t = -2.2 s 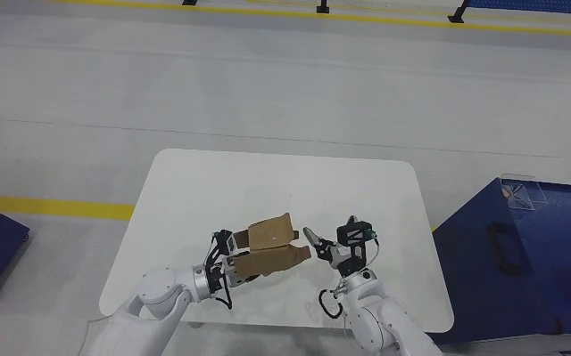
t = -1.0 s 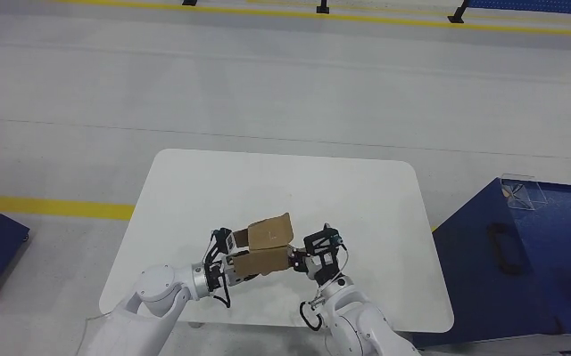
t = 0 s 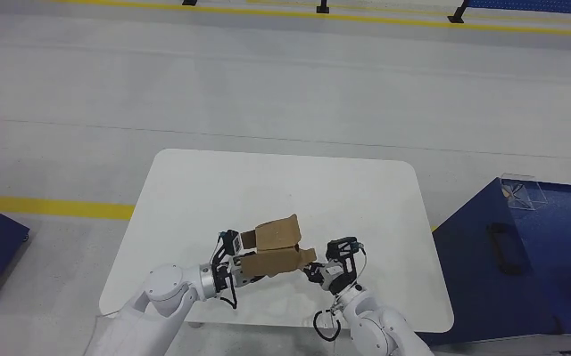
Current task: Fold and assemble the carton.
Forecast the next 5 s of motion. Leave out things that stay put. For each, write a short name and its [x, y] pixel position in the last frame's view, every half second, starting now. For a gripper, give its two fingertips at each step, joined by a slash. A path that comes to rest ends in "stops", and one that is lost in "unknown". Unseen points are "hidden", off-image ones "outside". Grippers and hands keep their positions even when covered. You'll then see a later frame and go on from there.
brown cardboard carton: [275, 249] [277, 254] [278, 255] [279, 256] [279, 256] [278, 255] [276, 255] [275, 242] [276, 240] [288, 245] [305, 255]
robot's left gripper: [283, 257]/[283, 257] [285, 261]/[285, 261] [287, 264]/[287, 263] [286, 264]/[286, 264] [286, 264]/[286, 264] [286, 264]/[286, 263] [286, 263]/[286, 263] [288, 251]/[288, 251] [287, 246]/[287, 246] [304, 252]/[304, 252] [321, 275]/[321, 274]
robot's right gripper: [290, 257]/[330, 245] [298, 252]/[338, 240] [299, 248]/[340, 235] [295, 251]/[337, 235] [293, 251]/[335, 236] [299, 251]/[340, 239] [313, 234]/[353, 227] [395, 197]/[430, 206] stops

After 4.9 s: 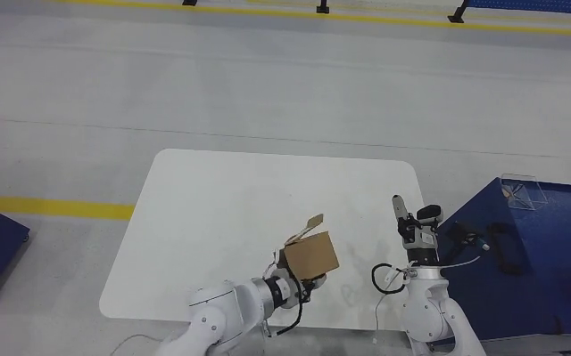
brown cardboard carton: [309, 255] [292, 256] [275, 257] stops
robot's left gripper: [322, 272]/[322, 272] [298, 276]/[298, 276] [287, 274]/[287, 274] [297, 276]/[280, 260] [291, 276]/[265, 227] [278, 278]/[270, 229] [275, 277]/[268, 227] [212, 281]/[252, 250] [220, 283]/[265, 260] [226, 279]/[272, 259] [230, 281]/[276, 261]
robot's right gripper: [394, 197]/[430, 207] [394, 197]/[430, 206] [394, 197]/[430, 207] [394, 197]/[430, 207] [394, 197]/[430, 207] [394, 197]/[430, 207] [380, 198]/[418, 204] [309, 220]/[356, 212] [294, 234]/[339, 220] [280, 248]/[322, 228] [284, 241]/[327, 223]

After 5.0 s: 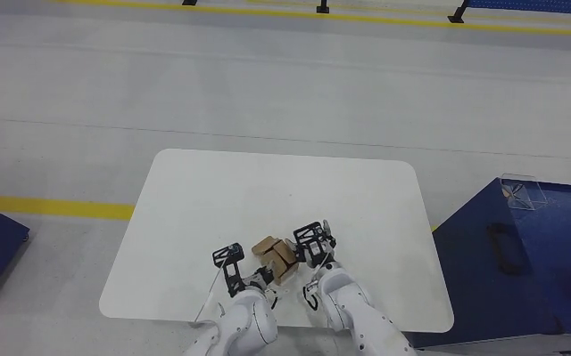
brown cardboard carton: [277, 260] [278, 259] [275, 255] [270, 249] [269, 248] [269, 248] [268, 248] [267, 248] [269, 246] stops
robot's left gripper: [230, 281]/[276, 261] [227, 267]/[269, 239] [234, 269]/[276, 242] [238, 271]/[279, 244] [231, 267]/[264, 235] [242, 267]/[251, 233] [250, 266]/[230, 237] [248, 260]/[231, 232] [232, 241]/[214, 219] [249, 235]/[240, 216] [271, 244]/[262, 223]
robot's right gripper: [284, 241]/[327, 223] [291, 250]/[333, 229] [293, 264]/[332, 240] [286, 240]/[327, 224] [292, 225]/[335, 214] [295, 222]/[340, 212] [271, 223]/[316, 204] [263, 237]/[302, 211] [263, 236]/[302, 211] [274, 229]/[315, 207] [310, 216]/[356, 202]

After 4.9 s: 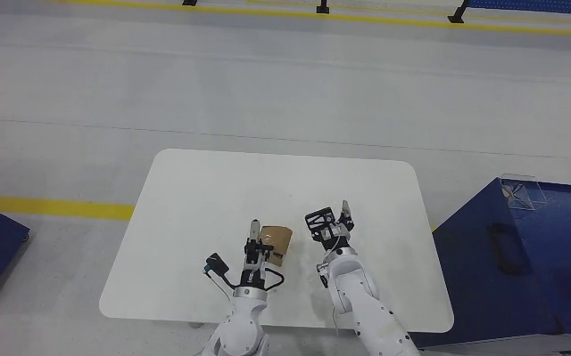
brown cardboard carton: [273, 246] [273, 245] [281, 247] [294, 250] stops
robot's left gripper: [264, 241]/[255, 220] [232, 228]/[225, 208] [254, 236]/[256, 209] [278, 261]/[285, 235] [269, 264]/[286, 238] [276, 259]/[286, 244] stops
robot's right gripper: [303, 219]/[348, 203] [300, 233]/[342, 215] [309, 223]/[353, 211] [314, 219]/[359, 208] [308, 221]/[353, 208] [300, 230]/[342, 213] [296, 235]/[337, 216] [302, 229]/[343, 213] [304, 228]/[344, 212] [298, 235]/[337, 216] [298, 234]/[337, 216]

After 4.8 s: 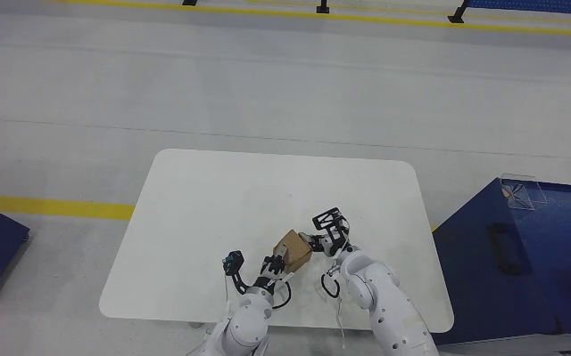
brown cardboard carton: [293, 252] [292, 251] [290, 250] [292, 250] [290, 249] [286, 254] [292, 253] [298, 258] [300, 273] [295, 271] [295, 271]
robot's left gripper: [275, 259]/[285, 244] [275, 258]/[285, 244] [273, 257]/[283, 242] [263, 243]/[289, 236] [267, 244]/[311, 262] [256, 242]/[297, 269] [267, 240]/[297, 262] [280, 248]/[301, 256] [273, 276]/[299, 265] [271, 251]/[314, 263] [305, 260]/[306, 260]
robot's right gripper: [297, 235]/[336, 216] [298, 231]/[337, 213] [295, 235]/[333, 216] [302, 230]/[341, 212] [291, 229]/[329, 210] [282, 226]/[319, 205] [298, 224]/[337, 208] [325, 206]/[366, 204] [316, 214]/[357, 210] stops

